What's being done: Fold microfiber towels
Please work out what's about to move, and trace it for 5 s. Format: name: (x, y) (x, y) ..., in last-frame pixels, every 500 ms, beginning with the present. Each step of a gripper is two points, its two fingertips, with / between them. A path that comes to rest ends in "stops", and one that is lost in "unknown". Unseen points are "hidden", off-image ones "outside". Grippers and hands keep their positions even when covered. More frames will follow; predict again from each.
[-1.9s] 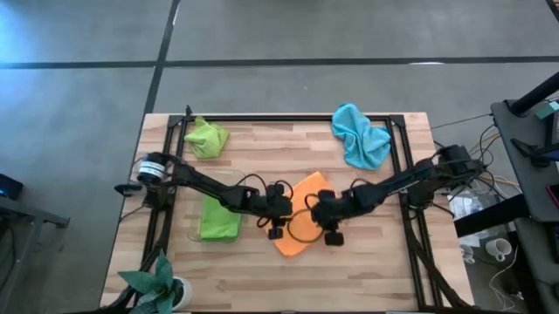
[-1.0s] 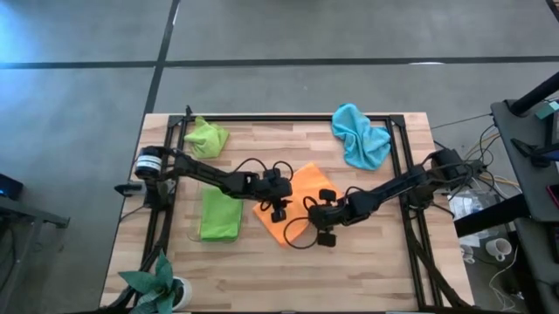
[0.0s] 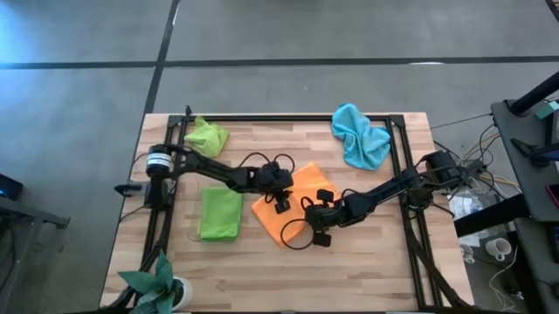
robot's left gripper: (290, 185)/(292, 190) (288, 179)/(290, 184) (293, 211)/(293, 217) (288, 225)/(287, 231) (288, 226)/(287, 232) (287, 228)/(286, 234) (288, 241)/(286, 247) (288, 242)/(285, 249) (289, 245)/(287, 250) (288, 245)/(287, 247) (288, 249)/(288, 249)
robot's right gripper: (311, 221)/(312, 218) (312, 222)/(312, 218) (316, 210)/(316, 207) (314, 210)/(314, 207) (314, 208)/(314, 208) (324, 224)/(324, 224) (323, 222)/(322, 222) (323, 221)/(323, 221) (323, 221)/(323, 221) (323, 221)/(323, 221) (327, 224)/(327, 224)

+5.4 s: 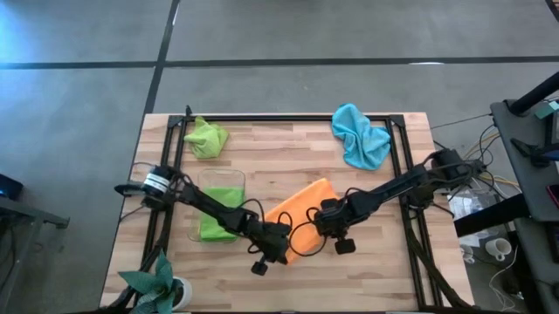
orange microfiber towel: (303, 220) (303, 221) (307, 220) (316, 211) (314, 212) (313, 214) (311, 215) stops
robot's left gripper: (287, 264)/(287, 264) (290, 257)/(287, 264) (290, 225)/(288, 236) (299, 220)/(298, 231) (300, 194)/(299, 205) (289, 218)/(287, 228) (295, 235)/(290, 247) (300, 253)/(297, 265) (303, 253)/(300, 264) (305, 253)/(302, 265) (306, 258)/(303, 265)
robot's right gripper: (330, 235)/(330, 234) (337, 228)/(335, 221) (346, 217)/(345, 210) (342, 190)/(341, 183) (315, 232)/(314, 225) (334, 234)/(333, 227) (339, 240)/(337, 233) (343, 250)/(341, 243) (348, 250)/(346, 240) (346, 250)/(344, 242) (345, 249)/(343, 245)

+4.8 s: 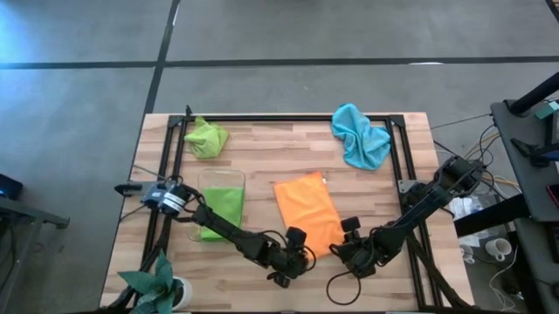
robot's left gripper: (306, 254)/(302, 265) (304, 261)/(304, 261) (304, 267)/(304, 267) (295, 251)/(295, 251) (290, 216)/(290, 216) (286, 210)/(286, 210) (286, 207)/(286, 207) (288, 196)/(287, 204) (290, 210)/(290, 218) (294, 210)/(294, 219) (295, 213)/(294, 221)
robot's right gripper: (345, 249)/(343, 243) (342, 246)/(342, 246) (346, 260)/(346, 259) (337, 243)/(337, 243) (328, 210)/(328, 210) (325, 199)/(325, 199) (323, 199)/(323, 199) (326, 207)/(325, 201) (324, 229)/(323, 222) (330, 230)/(328, 222) (337, 229)/(336, 222)

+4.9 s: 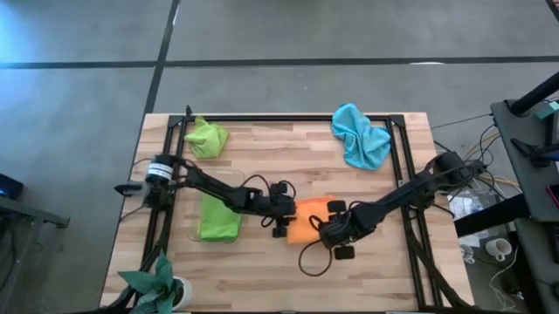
orange microfiber towel: (313, 219) (313, 220) (313, 220) (313, 220) (313, 220) (306, 222) (284, 220) (250, 212) (232, 208) (210, 207) (204, 212)
folded green towel: (221, 214) (221, 214) (221, 214) (221, 214) (221, 214) (221, 214) (219, 214) (216, 214) (208, 214) stops
clear plastic container: (218, 206) (218, 206) (218, 206) (218, 206) (218, 206) (218, 206) (216, 206) (213, 206) (206, 206) (201, 206) (201, 206)
robot's left gripper: (296, 208)/(296, 217) (300, 210)/(300, 219) (296, 199)/(301, 206) (297, 199)/(306, 208) (299, 211)/(307, 219) (303, 217)/(303, 217) (273, 206)/(273, 206) (240, 200)/(240, 200) (225, 194)/(225, 194) (196, 200)/(196, 200) (196, 214)/(196, 214)
robot's right gripper: (331, 236)/(330, 228) (338, 214)/(337, 207) (330, 222)/(329, 214) (341, 215)/(341, 208) (342, 215)/(342, 208) (342, 211)/(341, 204) stops

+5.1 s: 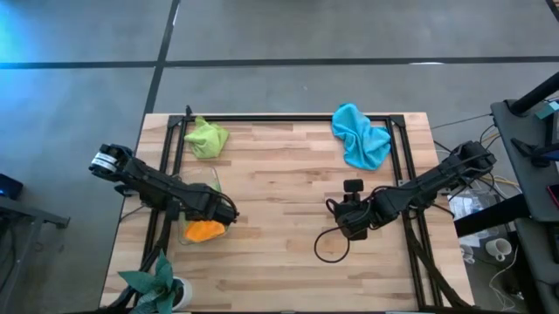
orange microfiber towel: (204, 213) (202, 214) (201, 214) (201, 213) (201, 213) (200, 213) (214, 209) (216, 209) (218, 212) (215, 212) (212, 211)
folded green towel: (204, 215) (204, 215) (204, 215) (204, 215) (204, 215) (204, 215) (214, 215) stops
clear plastic container: (201, 206) (201, 206) (201, 206) (201, 206) (201, 206) (200, 206) (208, 206) stops
robot's left gripper: (195, 214)/(195, 214) (185, 207)/(192, 209) (196, 196)/(208, 200) (189, 203)/(195, 206) (202, 202)/(208, 209) (188, 232)/(191, 237) (212, 218)/(213, 223) (213, 215)/(216, 222) (210, 228)/(213, 234) (201, 203)/(206, 209) (196, 200)/(199, 206)
robot's right gripper: (343, 210)/(342, 204) (322, 216)/(321, 209) (306, 210)/(306, 203) (301, 213)/(300, 206) stops

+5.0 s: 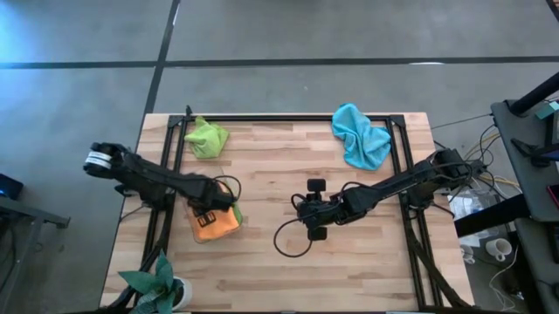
robot's left gripper: (196, 200)/(199, 206) (223, 205)/(224, 212) (229, 199)/(226, 207) (229, 201)/(225, 206) (231, 202)/(231, 202) (228, 200)/(227, 201) (232, 191)/(230, 196) (244, 207)/(239, 214) (242, 211)/(238, 215) (232, 212)/(229, 216) (242, 216)/(239, 221)

